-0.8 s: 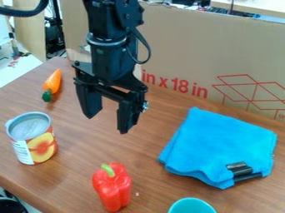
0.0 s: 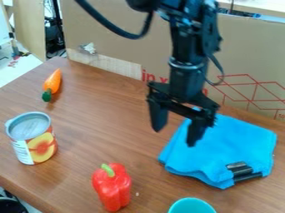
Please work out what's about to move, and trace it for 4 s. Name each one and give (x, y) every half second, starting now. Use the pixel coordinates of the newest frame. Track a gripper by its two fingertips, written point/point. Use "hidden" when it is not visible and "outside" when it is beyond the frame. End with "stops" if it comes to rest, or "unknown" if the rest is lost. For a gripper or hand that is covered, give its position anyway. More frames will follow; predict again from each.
blue folded cloth with black clip: (220, 147) (220, 147) (220, 147) (219, 143) (190, 126) (146, 109) (112, 101) stops
black robot gripper: (157, 130)/(191, 145) (188, 149)/(222, 162) (198, 159)/(231, 171) (197, 155)/(229, 167) (169, 137)/(198, 146) (126, 117)/(153, 124) (97, 106)/(122, 110) (104, 90)/(128, 94) (121, 82)/(151, 91)

